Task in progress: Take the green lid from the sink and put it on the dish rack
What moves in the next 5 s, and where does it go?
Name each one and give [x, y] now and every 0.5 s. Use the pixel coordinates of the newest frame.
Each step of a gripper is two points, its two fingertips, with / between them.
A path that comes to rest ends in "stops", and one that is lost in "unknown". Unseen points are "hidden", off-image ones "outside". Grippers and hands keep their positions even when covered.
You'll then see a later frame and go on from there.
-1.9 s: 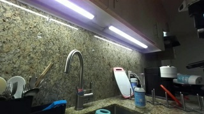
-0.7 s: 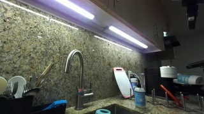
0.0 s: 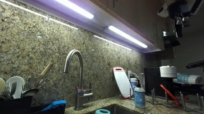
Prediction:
gripper: [180, 37]/[187, 27] [183, 42]/[193, 30] [183, 42]/[193, 30] [183, 52]/[193, 42] [175, 64]/[186, 57] [162, 69]/[169, 65] [158, 79]/[166, 78] [160, 84]/[167, 84] [161, 86]/[170, 87] [164, 98]/[173, 102] [164, 105]/[176, 112]

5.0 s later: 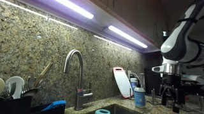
gripper: [164, 105]/[176, 112] outside [157, 109]/[168, 112] [158, 110]/[169, 113] [154, 108]/[161, 108] [148, 104]/[152, 103] [144, 103]/[145, 101] [145, 109]/[145, 107] [146, 113]/[145, 112] outside/[145, 113] outside

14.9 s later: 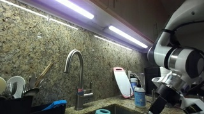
gripper: outside [144, 112]/[143, 111] [137, 102]/[135, 99] [137, 101]/[132, 99] [139, 105]/[134, 103] outside/[140, 113] outside outside outside outside outside

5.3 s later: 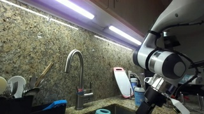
gripper: outside outside outside outside outside [118, 104]/[109, 101] [123, 110]/[114, 108] outside outside outside outside

